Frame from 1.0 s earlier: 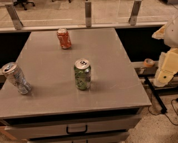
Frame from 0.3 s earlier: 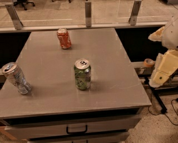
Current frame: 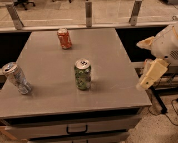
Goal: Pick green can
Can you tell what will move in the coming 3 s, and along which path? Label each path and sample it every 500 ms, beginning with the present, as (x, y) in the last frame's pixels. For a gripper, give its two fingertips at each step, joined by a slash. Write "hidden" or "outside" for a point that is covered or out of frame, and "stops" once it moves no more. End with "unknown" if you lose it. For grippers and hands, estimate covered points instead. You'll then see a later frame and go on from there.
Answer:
green can: (83, 74) (83, 74) (83, 74) (83, 74) (83, 74) (85, 68) (87, 61)
robot gripper: (137, 44)/(138, 88) (114, 50)/(114, 90) (93, 52)/(93, 89) (83, 54)/(83, 89) (77, 57)/(75, 85) (79, 53)/(76, 74) (81, 49)/(78, 63)

